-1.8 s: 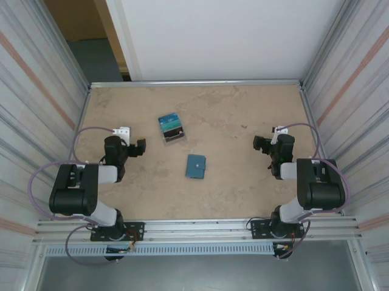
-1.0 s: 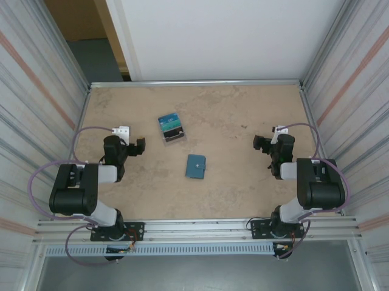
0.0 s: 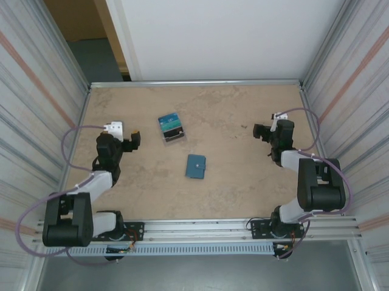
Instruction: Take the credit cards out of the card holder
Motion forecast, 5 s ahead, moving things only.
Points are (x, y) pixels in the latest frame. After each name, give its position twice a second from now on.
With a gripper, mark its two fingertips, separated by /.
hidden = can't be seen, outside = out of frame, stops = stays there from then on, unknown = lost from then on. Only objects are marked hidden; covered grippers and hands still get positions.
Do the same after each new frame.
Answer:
blue card holder wallet: (196, 166) (196, 166) (196, 166) (196, 166) (196, 166) (196, 166) (197, 165) (200, 162) (203, 158) (206, 155) (209, 151)
robot's left gripper: (113, 130)/(135, 130) (121, 125)/(144, 125) (167, 141)/(187, 147) (184, 154)/(203, 158) (186, 162)/(205, 168) (186, 165)/(205, 171) (191, 166)/(203, 170) (195, 163)/(206, 167) (198, 158)/(208, 162) (194, 155)/(211, 161) (170, 143)/(184, 143)
robot's right gripper: (259, 125)/(279, 128) (264, 124)/(285, 128) (272, 133)/(293, 142) (261, 140)/(283, 148) (253, 142)/(275, 149) (251, 142)/(272, 149) (238, 141)/(256, 150) (211, 146)/(226, 155) (204, 149)/(213, 155) (207, 151)/(209, 152) (213, 143)/(215, 144)

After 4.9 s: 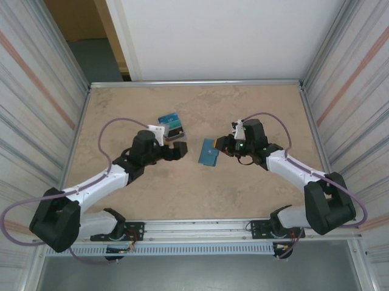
blue card holder wallet: (209, 152) (208, 148) (206, 145) (201, 144) (197, 142) stops
robot's left gripper: (172, 143)/(187, 144) (187, 149)/(195, 153) (199, 150)/(203, 154) (201, 150)/(202, 151) (194, 145)/(195, 146) (194, 146)/(196, 147) (193, 147)/(195, 147) (193, 147)/(194, 147) (193, 147)/(194, 147) (192, 143)/(193, 144) (193, 147)/(194, 148)
robot's right gripper: (213, 145)/(215, 146) (212, 136)/(213, 137) (208, 138)/(209, 138) (204, 136)/(209, 137) (204, 142)/(214, 142) (196, 139)/(204, 139) (194, 140)/(201, 140) (196, 139)/(199, 140) (205, 138)/(206, 138) (210, 135)/(226, 136) (203, 138)/(216, 136)

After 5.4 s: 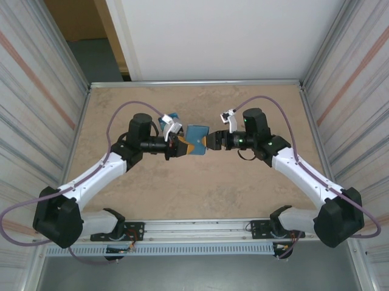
robot's left gripper: (193, 145)/(194, 146) (194, 145)/(194, 147) (194, 144)/(195, 146) (195, 147)/(196, 148) (195, 147)/(195, 148) (195, 141)/(199, 151) (199, 142)/(209, 153) (196, 139)/(207, 146) (200, 141)/(202, 142) stops
robot's right gripper: (203, 140)/(211, 138) (209, 142)/(212, 141) (210, 143)/(213, 141) (208, 144)/(209, 143) (206, 144)/(207, 144) (206, 144)/(207, 144) (211, 141)/(212, 141) (212, 142)/(213, 142) (211, 143)/(212, 142) (208, 141)/(210, 141) (204, 139)/(214, 138)

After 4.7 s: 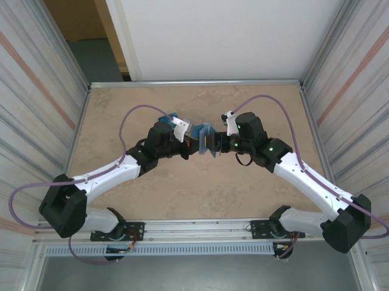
robot's right gripper: (206, 139)/(214, 138) (203, 139)/(215, 138) (202, 140)/(217, 138) (203, 143)/(215, 140) (208, 139)/(214, 138) (204, 141)/(216, 139) (202, 144)/(214, 141) (204, 143)/(214, 140) (209, 140)/(212, 139) (213, 141)/(214, 141) (213, 142)/(214, 142)

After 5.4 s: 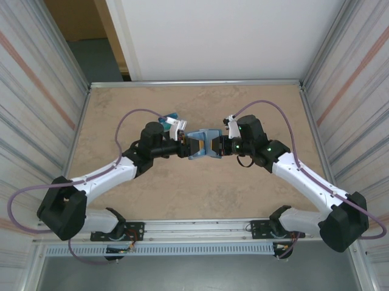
blue card holder wallet: (204, 144) (203, 154) (201, 162) stops
robot's left gripper: (198, 140)/(204, 142) (194, 148)/(196, 149) (194, 159)/(195, 159) (191, 160)/(193, 159) (192, 159)/(193, 158) (184, 160)/(192, 159) (183, 163)/(192, 165) (184, 160)/(192, 162) stops
robot's right gripper: (211, 144)/(212, 144) (215, 146)/(227, 146) (204, 156)/(208, 156) (199, 163)/(199, 163) (209, 163)/(210, 163) (214, 165)/(214, 165) (217, 168)/(218, 168) (216, 159)/(221, 161) (199, 160)/(203, 161) (196, 161)/(199, 162) (197, 162)/(199, 163)

